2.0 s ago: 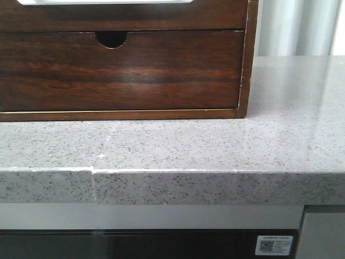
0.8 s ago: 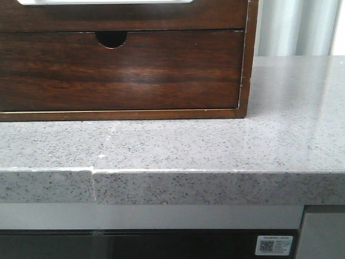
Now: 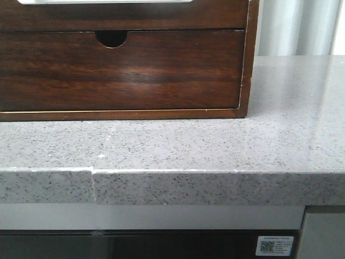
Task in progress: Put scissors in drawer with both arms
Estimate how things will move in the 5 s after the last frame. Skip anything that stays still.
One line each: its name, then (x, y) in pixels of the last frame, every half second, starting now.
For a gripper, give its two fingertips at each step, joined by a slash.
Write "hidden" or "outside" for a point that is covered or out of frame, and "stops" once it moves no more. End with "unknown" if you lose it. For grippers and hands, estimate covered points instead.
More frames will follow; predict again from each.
wooden drawer with white handle: (123, 15) (123, 15) (123, 15) (123, 15) (123, 15) (123, 15) (123, 15) (123, 15) (123, 15) (126, 16) (136, 19)
left gripper: outside outside outside outside outside outside outside outside (56, 12)/(51, 6) (59, 3)/(53, 1) outside

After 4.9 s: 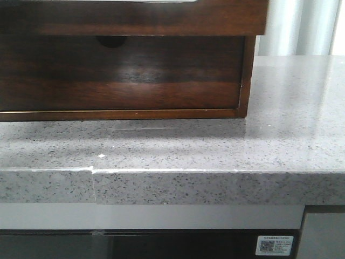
wooden drawer with white handle: (134, 18) (144, 24) (150, 28) stops

